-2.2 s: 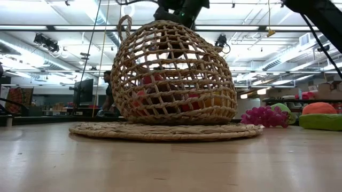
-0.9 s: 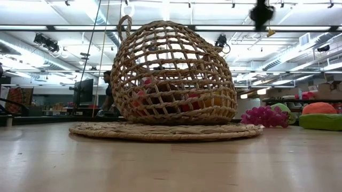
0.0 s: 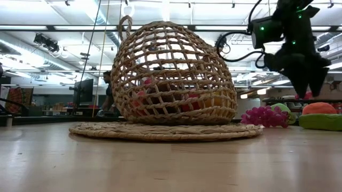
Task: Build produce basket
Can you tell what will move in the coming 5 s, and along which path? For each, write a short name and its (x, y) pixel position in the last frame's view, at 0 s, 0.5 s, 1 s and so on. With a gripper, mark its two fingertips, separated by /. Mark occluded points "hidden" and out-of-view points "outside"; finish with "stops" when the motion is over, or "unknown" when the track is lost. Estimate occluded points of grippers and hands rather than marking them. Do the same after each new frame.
green toy cucumber: (324, 122) (324, 122) (321, 116) (319, 111) (316, 105) hidden hidden hidden hidden hidden hidden
robot's right gripper: (303, 98)/(317, 96) (310, 109)/(320, 101) (317, 120)/(321, 113) (316, 128)/(317, 123) (306, 108)/(308, 109) (234, 18)/(234, 32) outside outside outside outside outside

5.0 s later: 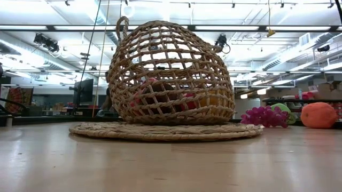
green toy cucumber: hidden hidden hidden hidden hidden (158, 20) (168, 33) (172, 46) (166, 72) (173, 91) (177, 99)
robot's right gripper: outside outside outside outside outside (152, 12)/(157, 22) (160, 19)/(166, 28) (162, 33)/(165, 39) (155, 58)/(157, 64) (156, 25)/(161, 39) outside

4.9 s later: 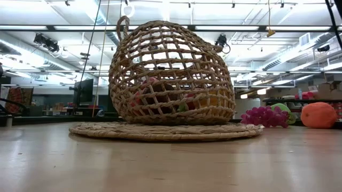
robot's right gripper: outside outside/(257, 11) outside outside outside outside outside outside outside/(310, 26) outside outside

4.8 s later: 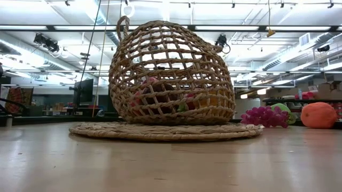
red-orange mango: hidden hidden hidden (292, 37) hidden hidden hidden hidden (162, 19) (162, 49) (167, 78)
robot's right gripper: outside outside outside (321, 49)/(302, 58) outside outside outside outside (154, 8)/(162, 22) (155, 50)/(162, 57) (159, 71)/(166, 77)

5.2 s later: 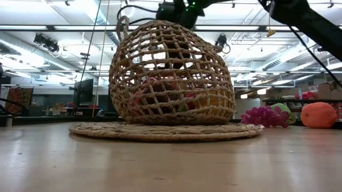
robot's left gripper: outside outside outside outside outside outside (98, 25)/(102, 7) (92, 42)/(99, 24) (92, 43)/(99, 23) stops
robot's right gripper: (167, 68)/(173, 73) (191, 47)/(199, 45) (229, 22)/(236, 28) (278, 15)/(276, 34) outside outside outside outside outside/(309, 95) (307, 51)/(288, 63) (334, 74)/(307, 84)

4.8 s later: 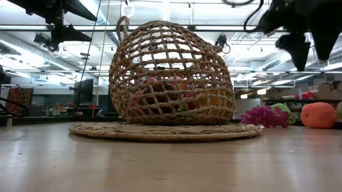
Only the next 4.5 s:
green pear: (340, 111) hidden hidden hidden hidden (284, 50) hidden hidden hidden hidden
robot's right gripper: (323, 61)/(301, 71) outside/(321, 93) outside outside outside/(324, 101) (239, 0)/(229, 22) outside outside outside outside

